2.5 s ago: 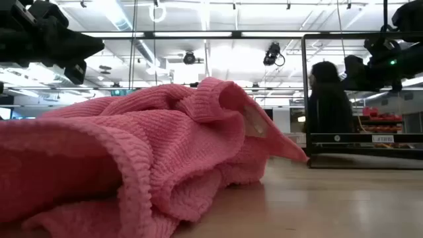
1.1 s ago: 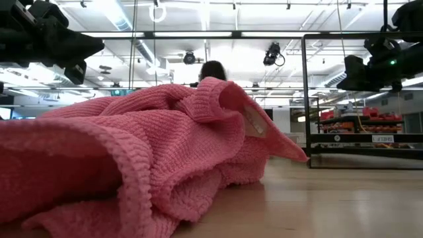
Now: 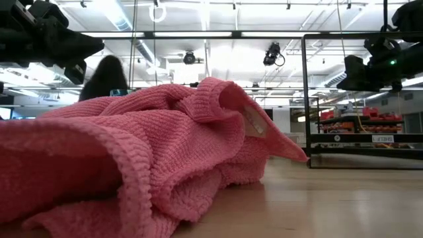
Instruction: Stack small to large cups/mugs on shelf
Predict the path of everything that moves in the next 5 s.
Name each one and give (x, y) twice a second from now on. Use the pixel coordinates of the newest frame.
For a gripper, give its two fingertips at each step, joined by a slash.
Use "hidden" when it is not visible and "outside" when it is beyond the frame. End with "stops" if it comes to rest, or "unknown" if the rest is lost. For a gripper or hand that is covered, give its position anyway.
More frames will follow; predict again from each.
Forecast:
robot's left gripper: (102, 47)/(100, 45) (102, 47)/(100, 45) (102, 47)/(100, 45) (102, 47)/(100, 45) (102, 47)/(100, 45) (102, 44)/(101, 41) (105, 26)/(103, 23) (104, 18)/(103, 16) (103, 16)/(102, 14) (99, 2)/outside (101, 8)/(100, 7)
robot's right gripper: (338, 88)/(343, 89) (338, 88)/(343, 89) (338, 88)/(343, 89) (338, 88)/(343, 89) (338, 88)/(343, 89) (338, 88)/(343, 89) (335, 68)/(338, 75) outside/(339, 3) outside (251, 19)/(254, 26) (222, 67)/(230, 74)

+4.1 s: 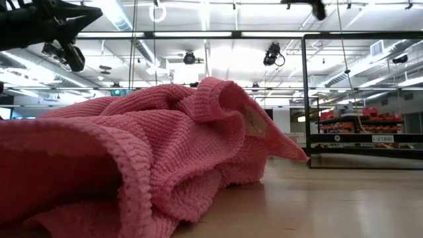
large tan cup: hidden hidden hidden hidden hidden hidden hidden (226, 105) (226, 59) (267, 26) (352, 0)
robot's left gripper: (101, 13)/(101, 11) (100, 3)/(99, 2) (102, 12)/(101, 9) (102, 16)/(101, 13) (104, 24)/(103, 21) (105, 27)/(104, 24) (105, 31)/(105, 29) stops
robot's right gripper: outside/(280, 3) (244, 29)/(248, 36) (220, 75)/(228, 82) (211, 96)/(219, 102) (211, 105)/(219, 110) (211, 115)/(218, 118) (212, 117)/(215, 119) (216, 97)/(216, 98) (235, 63)/(236, 64) (246, 6)/(246, 6) outside

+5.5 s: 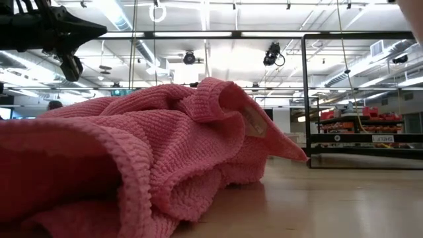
large tan cup: (422, 0) (422, 86) (422, 92) (422, 97) stops
robot's left gripper: (106, 31)/(105, 30) (106, 32)/(105, 30) (106, 33)/(105, 31) (103, 9)/(101, 3) (95, 9)/(94, 4) (34, 16)/(33, 11) outside outside outside outside outside
robot's right gripper: outside outside (418, 71)/(416, 74) (417, 67)/(411, 74) (413, 45)/(407, 57) outside outside outside stops

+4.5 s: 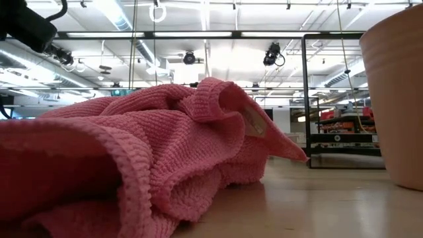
pink labelled cup: hidden hidden hidden (164, 45) (217, 79) (237, 107) hidden hidden hidden hidden hidden
robot's left gripper: outside outside (41, 40)/(41, 40) (165, 39)/(165, 39) (214, 81)/(214, 81) (225, 104)/(225, 104) (225, 119)/(225, 119) (227, 119)/(229, 118) (219, 84)/(223, 80) (181, 31)/(185, 27) (94, 43)/(98, 40)
robot's right gripper: outside outside outside outside (304, 21)/(309, 26) (331, 41)/(336, 45) (320, 49)/(325, 53) (317, 50)/(323, 54) (297, 42)/(304, 49) (270, 58)/(278, 65) (262, 84)/(269, 89)

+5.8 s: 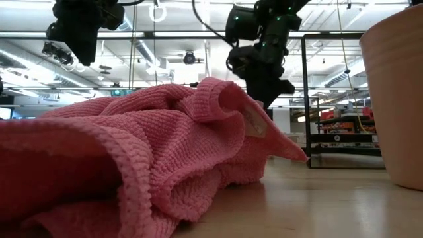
pink labelled cup: (245, 128) (243, 128) (250, 83) (302, 39) (335, 62) (340, 88) (342, 93) (341, 95) stops
robot's left gripper: (87, 66)/(90, 63) (88, 66)/(91, 63) (90, 66)/(93, 63) (97, 64)/(100, 62) stops
robot's right gripper: (253, 110)/(261, 115) (250, 115)/(254, 117) (250, 80)/(250, 80) (304, 23)/(304, 23) (342, 51)/(342, 51) (345, 77)/(345, 77) (348, 81)/(348, 81) (346, 83)/(346, 83) (346, 83)/(346, 83) (347, 83)/(347, 83) (347, 82)/(349, 84)

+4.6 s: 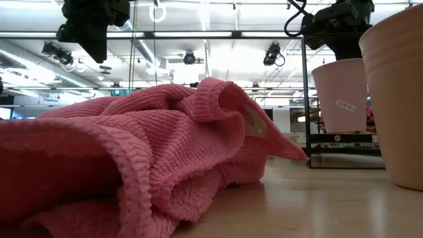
large tan cup: (422, 97) (422, 97) (422, 97) (422, 97) (422, 97) (422, 97) (422, 97) (422, 97) (422, 97) (404, 57) (377, 0)
robot's right gripper: (347, 83)/(347, 84) (347, 82)/(349, 84) (330, 38)/(334, 43) outside outside outside outside outside outside outside outside

